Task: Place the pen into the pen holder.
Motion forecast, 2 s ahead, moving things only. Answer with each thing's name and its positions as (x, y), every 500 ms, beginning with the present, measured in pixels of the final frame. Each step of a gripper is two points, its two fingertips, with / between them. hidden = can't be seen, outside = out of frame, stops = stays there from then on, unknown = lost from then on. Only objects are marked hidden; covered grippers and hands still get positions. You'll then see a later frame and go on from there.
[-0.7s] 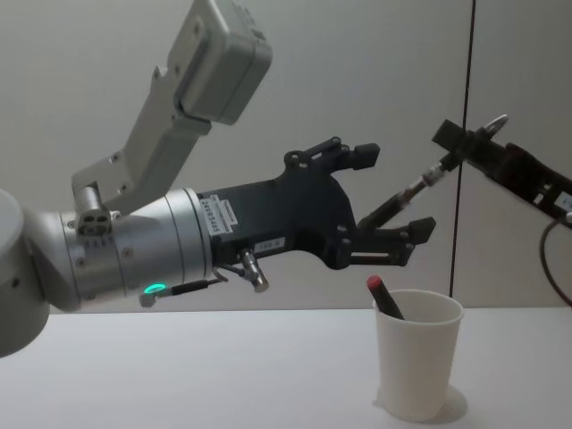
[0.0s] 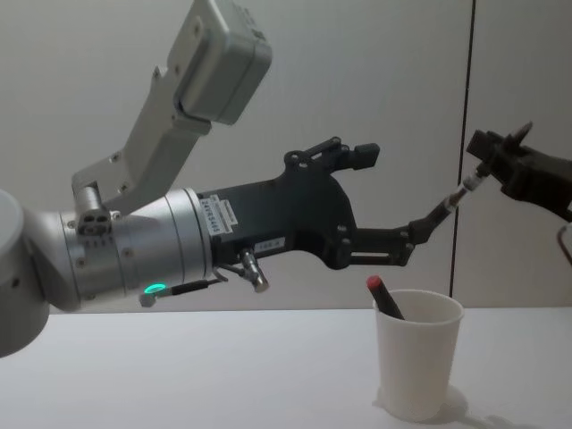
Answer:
black and silver pen: (470, 183) (465, 208) (455, 223) (429, 283) (403, 343)
right gripper: (475, 143)/(487, 142) (463, 173)/(476, 169) (450, 189)/(464, 185) (433, 204)/(467, 197) (416, 219)/(469, 208)

